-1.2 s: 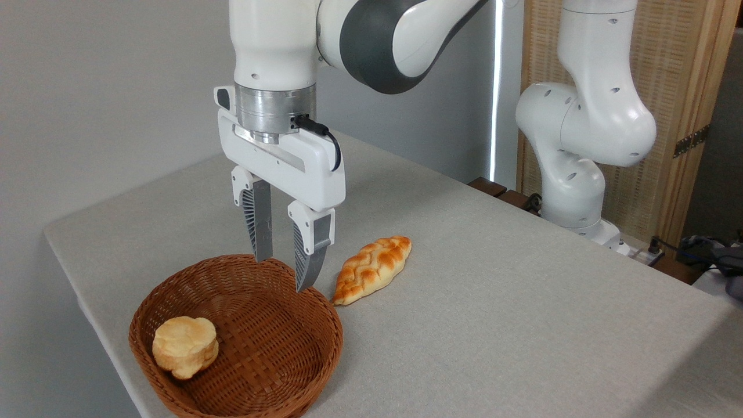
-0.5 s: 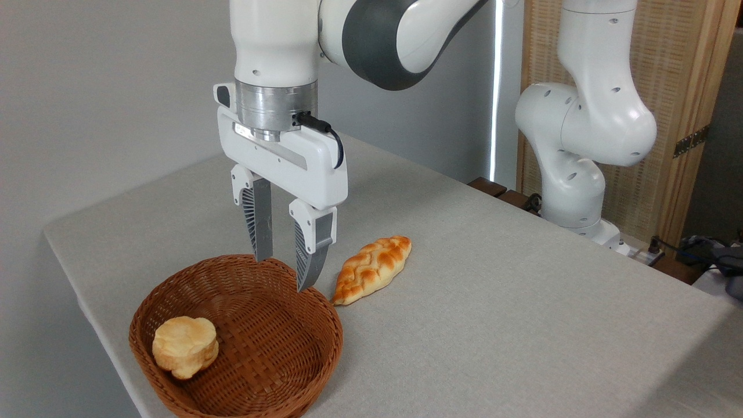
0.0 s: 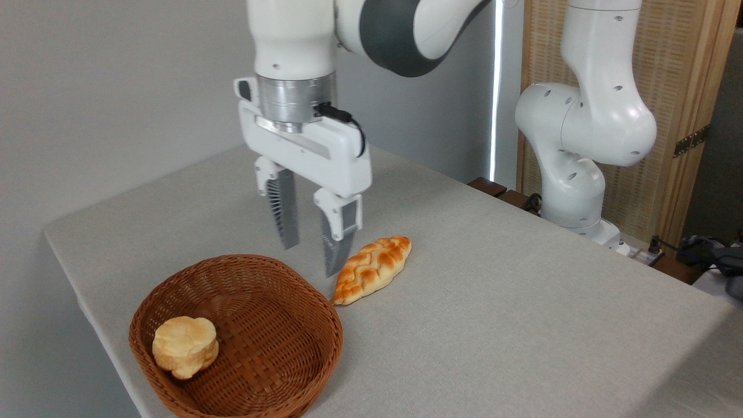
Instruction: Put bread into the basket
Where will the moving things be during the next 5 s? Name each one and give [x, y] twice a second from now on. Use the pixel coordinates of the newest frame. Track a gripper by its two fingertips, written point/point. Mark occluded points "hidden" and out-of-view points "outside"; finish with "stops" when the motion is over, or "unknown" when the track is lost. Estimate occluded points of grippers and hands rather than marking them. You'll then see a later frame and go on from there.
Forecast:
braided golden bread loaf: [373, 269] [373, 269] [373, 269] [372, 269] [371, 268] [373, 269] [374, 269] [379, 264] [351, 243] [295, 242] [254, 270]
robot gripper: [290, 247]/[332, 275] [314, 252]/[352, 277] [338, 256]/[373, 279] [357, 261]/[389, 281] [358, 264]/[389, 283] [360, 265]/[385, 280] [364, 265]/[383, 276] [369, 258]/[389, 269] [342, 234]/[362, 246] [291, 233]/[310, 247] [252, 260]/[271, 277]

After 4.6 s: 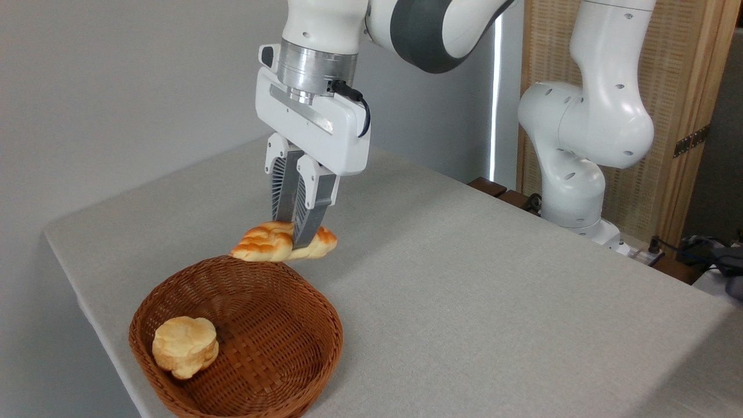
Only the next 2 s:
braided golden bread loaf: [283, 243] [246, 276] [251, 341] [254, 368] [254, 368]
robot gripper: [280, 235]/[298, 248] [245, 266]/[265, 284] [236, 285]/[265, 316] [227, 272]/[264, 308] [256, 247]/[298, 280]

